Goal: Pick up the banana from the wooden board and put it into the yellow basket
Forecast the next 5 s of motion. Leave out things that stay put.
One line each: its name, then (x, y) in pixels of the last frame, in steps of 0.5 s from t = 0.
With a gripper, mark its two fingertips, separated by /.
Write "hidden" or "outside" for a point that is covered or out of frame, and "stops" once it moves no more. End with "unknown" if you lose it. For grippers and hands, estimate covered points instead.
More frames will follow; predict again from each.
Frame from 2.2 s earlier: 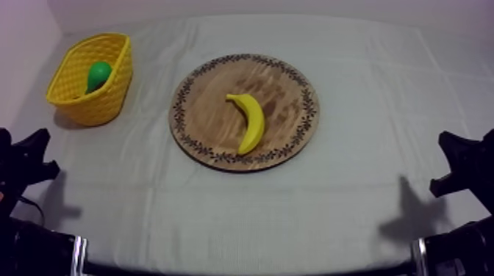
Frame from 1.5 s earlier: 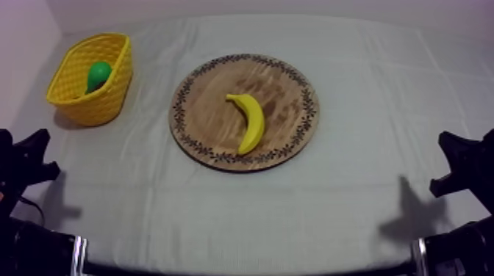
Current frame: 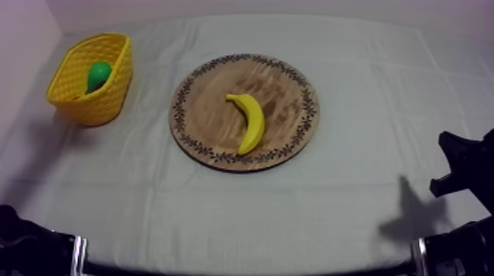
robot's left gripper: outside outside outside (245, 32)/(247, 32) (213, 40)/(262, 42) (203, 67)/(252, 70) (210, 94)/(255, 98) (222, 106)/(265, 108) (227, 112)/(266, 114) (232, 112)/(262, 115) (240, 111)/(257, 113)

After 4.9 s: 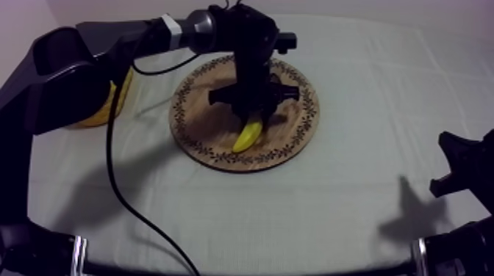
yellow banana: (252, 122) (242, 89) (171, 60) (115, 45) (73, 40) (73, 60) (80, 75) (88, 79) (96, 82) (98, 88) (98, 88)
robot's left gripper: (239, 112)/(257, 114) (231, 79)/(248, 80) (170, 49)/(190, 49) (91, 13)/(108, 11) (69, 35)/(84, 33) (71, 58)/(85, 57) (81, 69)/(95, 68) (75, 59)/(104, 55) (70, 51)/(103, 47) (57, 23)/(67, 21) (31, 11)/(31, 11)

